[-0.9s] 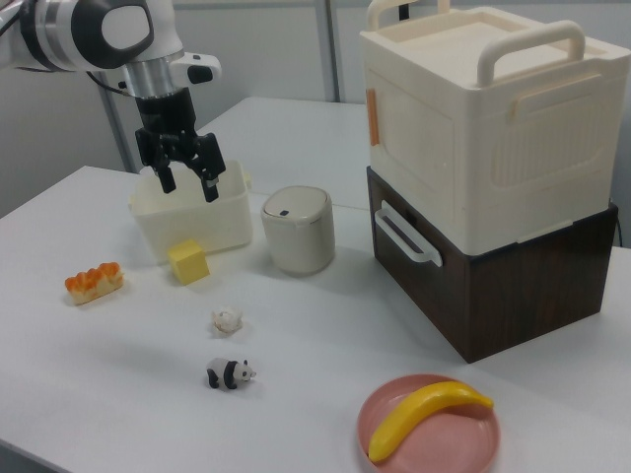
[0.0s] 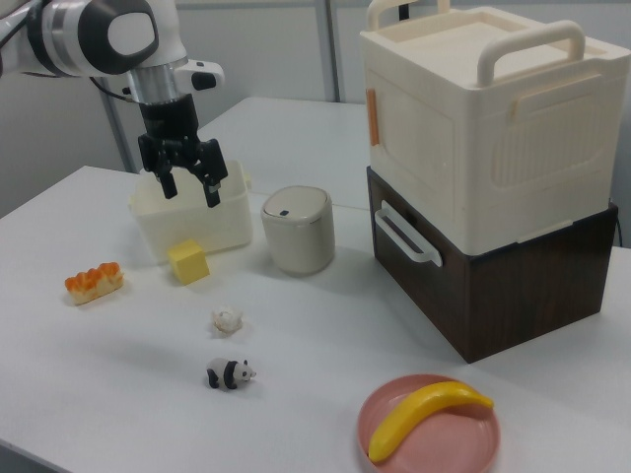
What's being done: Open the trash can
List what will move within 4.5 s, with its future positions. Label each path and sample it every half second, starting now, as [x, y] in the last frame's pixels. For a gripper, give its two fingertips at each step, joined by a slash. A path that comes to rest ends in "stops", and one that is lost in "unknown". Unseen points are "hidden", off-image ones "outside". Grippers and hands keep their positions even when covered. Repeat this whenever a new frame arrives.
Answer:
gripper: [215, 205]/[176, 198] [214, 208]/[175, 202] [204, 215]/[188, 213] [207, 210]/[207, 210] [253, 197]/[253, 197] [287, 209]/[286, 209] [290, 202]/[290, 202] [254, 192]/[253, 192] [217, 191]/[211, 191] [232, 191]/[192, 189]

